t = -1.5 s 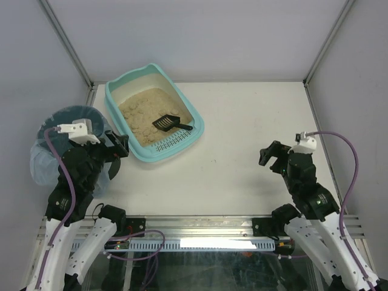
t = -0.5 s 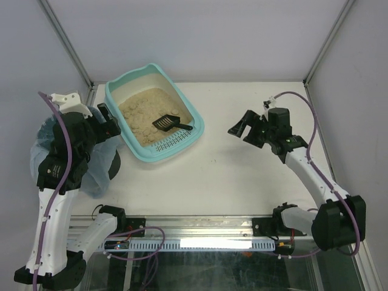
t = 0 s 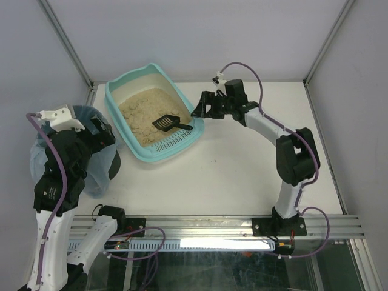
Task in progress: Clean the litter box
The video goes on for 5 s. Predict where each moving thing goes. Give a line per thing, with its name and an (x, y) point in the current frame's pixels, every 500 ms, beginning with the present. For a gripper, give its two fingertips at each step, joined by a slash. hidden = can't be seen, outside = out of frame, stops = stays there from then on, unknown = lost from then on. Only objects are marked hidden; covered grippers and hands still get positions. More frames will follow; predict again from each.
teal litter box: (153, 113) (154, 113) (154, 113) (164, 117) (188, 129) (202, 139) (205, 141) stops
black bin with blue liner: (75, 150) (75, 150) (75, 150) (75, 150) (75, 150) (75, 150) (75, 150) (84, 141) (107, 125) (124, 116) (130, 115)
black slotted scoop: (171, 124) (171, 124) (172, 124) (179, 129) (200, 144) (213, 157) (215, 160) stops
beige litter clump: (162, 113) (163, 113) (163, 113) (174, 117) (198, 129) (214, 140) (216, 142) stops
robot's left gripper: (84, 134)/(110, 125) (81, 139)/(106, 129) (84, 141)/(109, 132) (86, 142)/(111, 133) (94, 140)/(118, 130) (93, 140)/(118, 131) (96, 131)/(116, 125) (111, 118)/(112, 117) (140, 108)/(142, 108) (163, 104)/(165, 104) (159, 100)/(178, 103)
robot's right gripper: (193, 115)/(205, 115) (186, 110)/(197, 107) (187, 115)/(194, 114) (196, 121)/(203, 121) (220, 142)/(228, 143) (234, 160)/(243, 162) (239, 161)/(250, 163) (246, 156)/(257, 158) (247, 158)/(259, 160) stops

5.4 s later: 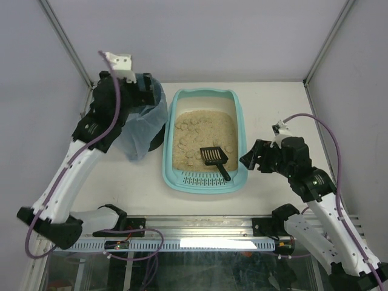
black slotted scoop: (215, 160) (215, 160) (215, 160) (213, 160) (215, 156) (219, 151) (222, 146) (224, 147) (222, 145) (214, 140) (215, 135)
robot's left gripper: (127, 85)/(154, 86) (125, 110)/(149, 117) (142, 119)/(160, 128) (140, 125)/(158, 133) (145, 127)/(162, 135) (172, 127)/(186, 134) (206, 137)/(215, 146) (218, 146)/(223, 153) (224, 148)/(225, 149) (209, 143)/(210, 143) (213, 137)/(214, 137)
robot's right gripper: (241, 159)/(255, 160) (226, 173)/(237, 171) (220, 168)/(230, 166) (216, 167)/(221, 165) (218, 160)/(221, 159) (225, 154)/(229, 152) (224, 155)/(228, 153) (225, 154)/(228, 153) (227, 151)/(232, 149) (236, 142)/(252, 142) (232, 135)/(243, 143)

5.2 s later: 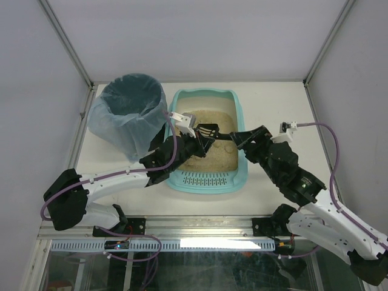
teal litter box: (205, 141) (205, 141) (205, 141) (205, 141) (205, 141) (205, 141) (209, 141) (217, 139) stops
black slotted scoop: (215, 133) (219, 138) (219, 137) (221, 140) (224, 144) (227, 148) (231, 146) (237, 136) (237, 129) (236, 132) (235, 134)
beige litter clump: (216, 142) hidden hidden hidden hidden (216, 142) (219, 142) (224, 139) stops
robot's left gripper: (214, 139)/(214, 139) (218, 144)/(219, 144) (219, 143)/(219, 143) (205, 139)/(221, 142) (169, 138)/(184, 139) (166, 152)/(180, 154) (173, 154)/(183, 158) (173, 146)/(192, 152) (168, 139)/(189, 144) (170, 143)/(189, 147) (171, 145)/(188, 149)
robot's right gripper: (232, 133)/(241, 142) (228, 132)/(233, 137) (229, 135)/(229, 136) (233, 133)/(234, 134) (233, 134)/(235, 134) (233, 139)/(234, 139) (237, 139)/(238, 139) (242, 126)/(243, 126) (234, 117)/(236, 117) (234, 119)/(235, 118) (230, 126)/(232, 126)

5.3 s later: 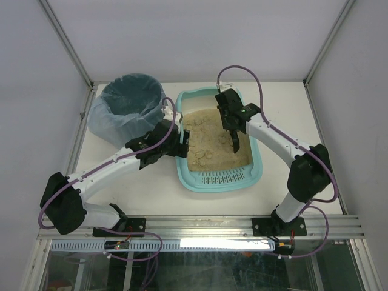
black slotted scoop: (234, 136) (232, 133) (227, 136) (225, 144) (226, 143) (229, 141) (231, 140) (232, 137) (233, 135) (228, 137) (232, 135)
beige litter clump: (222, 139) (218, 139) (212, 140) (210, 143) (213, 142) (215, 138) (219, 135) (224, 132) (223, 132) (228, 134) (224, 140)
robot's left gripper: (171, 145)/(188, 149) (174, 149)/(188, 152) (176, 149)/(188, 152) (177, 150)/(188, 153) (175, 147)/(189, 151) (176, 144)/(190, 147) (172, 138)/(187, 142) (172, 138)/(187, 143) (172, 138)/(187, 143) (170, 137)/(186, 142) (157, 99)/(180, 102)
robot's right gripper: (229, 123)/(230, 123) (231, 122)/(233, 121) (225, 128)/(226, 128) (228, 136)/(229, 137) (237, 135)/(238, 136) (244, 136)/(244, 137) (251, 134)/(251, 135) (252, 133)/(252, 133) stops

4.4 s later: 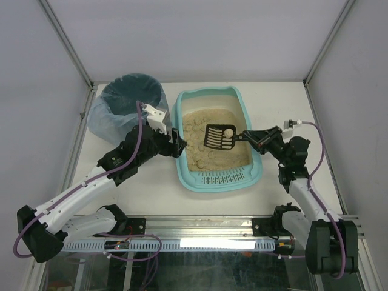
black slotted scoop: (227, 137) (231, 136) (234, 129) (228, 115) (204, 93) (170, 78) (151, 75) (143, 78) (142, 75) (159, 78) (203, 95)
beige litter clump: (229, 133) (225, 139) (224, 136) (218, 121) (194, 101) (163, 89) (147, 87) (143, 88) hidden hidden hidden
robot's left gripper: (171, 137)/(186, 142) (163, 120)/(185, 124) (121, 48)/(144, 43) (98, 41)/(120, 31) (81, 41)/(100, 31) (75, 41)/(92, 32) (70, 45)/(87, 36) (74, 68)/(92, 63) (78, 91)/(95, 89) (88, 104)/(108, 102) (140, 100)/(165, 102)
robot's right gripper: (245, 131)/(245, 132) (246, 133)/(247, 134) (251, 131)/(251, 132) (250, 108)/(250, 109) (228, 89)/(229, 90) (189, 64)/(189, 65) (165, 65)/(166, 65) (149, 68)/(150, 68) (142, 68)/(143, 67) (152, 67)/(153, 66) (216, 75)/(217, 75)

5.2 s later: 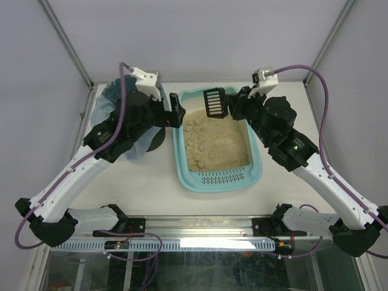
black slotted scoop: (221, 102) (233, 134) (239, 137) (238, 133) (229, 137) (223, 140) (216, 142) (206, 143) (210, 146) (215, 148) (220, 147)
robot's left gripper: (160, 107)/(185, 111) (170, 129)/(191, 132) (171, 134)/(188, 136) (175, 132)/(188, 134) (177, 131)/(188, 133) (177, 132)/(187, 134) (178, 132)/(187, 134) (178, 132)/(186, 134) (178, 132)/(188, 135) stops
robot's right gripper: (228, 94)/(229, 94) (236, 124)/(238, 124) (239, 124)/(241, 124) (239, 119)/(240, 119) (227, 125)/(229, 125) (224, 128)/(225, 128) (220, 132)/(221, 133) (207, 135)/(208, 135) (216, 138)/(217, 139) (226, 137)/(227, 138) (234, 140)/(234, 140)

